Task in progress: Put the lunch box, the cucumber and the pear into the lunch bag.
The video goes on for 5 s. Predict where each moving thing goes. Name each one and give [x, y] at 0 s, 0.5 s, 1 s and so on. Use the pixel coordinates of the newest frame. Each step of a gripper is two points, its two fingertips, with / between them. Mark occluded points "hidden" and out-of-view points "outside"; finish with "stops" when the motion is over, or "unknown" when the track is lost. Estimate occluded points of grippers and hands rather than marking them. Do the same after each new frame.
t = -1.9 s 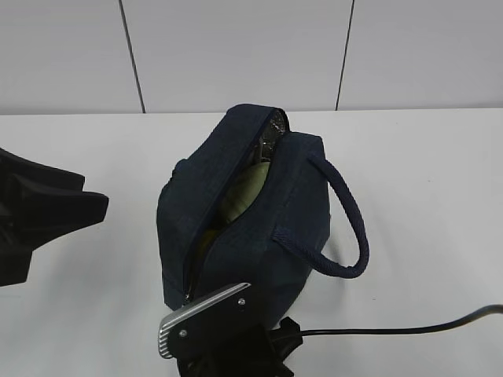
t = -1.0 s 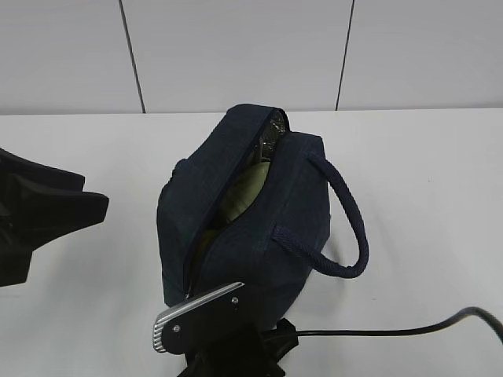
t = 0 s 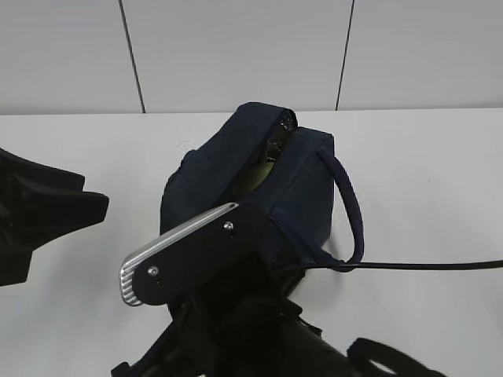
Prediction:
robot's left gripper: [88, 194]/[104, 207] [89, 196]/[104, 209] [102, 219]/[112, 224] [123, 228]/[126, 239] [136, 236]/[140, 251] [158, 244]/[161, 258] [170, 256]/[170, 257] [169, 258]/[169, 258] [168, 259]/[168, 259] [166, 260]/[166, 260] [163, 264]/[163, 264]
robot's right gripper: [173, 279]/[173, 279] [160, 235]/[160, 235] [171, 224]/[171, 224] [164, 234]/[164, 234] [160, 240]/[160, 240] [160, 239]/[160, 239] [168, 232]/[168, 232] [192, 174]/[192, 174] [234, 142]/[234, 142] [251, 121]/[251, 121] [289, 107]/[289, 107]

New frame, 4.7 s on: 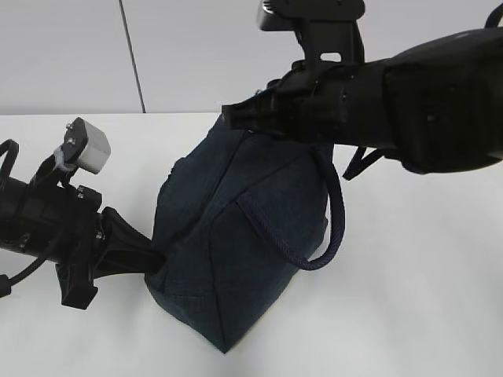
robot's left gripper: [164, 264]/[164, 264] [163, 264]/[163, 264] [162, 260]/[162, 260] [162, 257]/[162, 257] [165, 236]/[171, 247] [152, 173]/[160, 183] [164, 96]/[176, 97] [208, 148]/[221, 151] [219, 158]/[232, 161] [226, 171]/[227, 172] [225, 163]/[225, 163]
robot's right gripper: [264, 113]/[264, 113] [301, 117]/[301, 117] [306, 98]/[306, 98] [294, 105]/[294, 105] [279, 105]/[279, 105] [278, 107]/[278, 107] [278, 105]/[278, 105] [277, 106]/[277, 106] [277, 106]/[277, 106] [279, 99]/[279, 99] [293, 99]/[293, 99]

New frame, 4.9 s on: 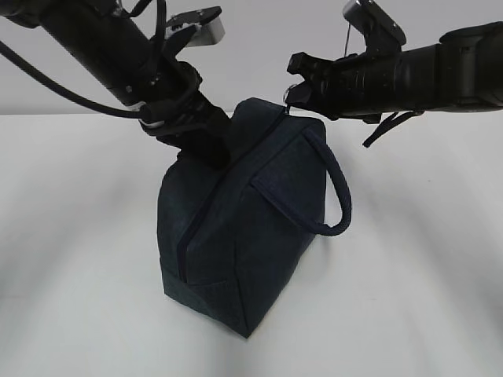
navy lunch bag: [244, 214] [243, 215] [235, 217] [232, 220] [231, 222] [227, 223] stops
robot's left gripper: [225, 163]/[226, 163] [224, 164]/[225, 164] [219, 152]/[219, 152] [219, 146]/[219, 146] [219, 144]/[219, 144] [210, 142]/[224, 147] [188, 118]/[203, 124] [107, 124]/[125, 132] [11, 180]/[31, 189] outside outside
robot's right gripper: [292, 99]/[292, 99] [305, 98]/[305, 98] [302, 132]/[302, 132] [295, 156]/[295, 156] [295, 171]/[295, 171] [304, 114]/[320, 133] [319, 65]/[341, 74] [382, 128]/[410, 121] [484, 222]/outside outside outside

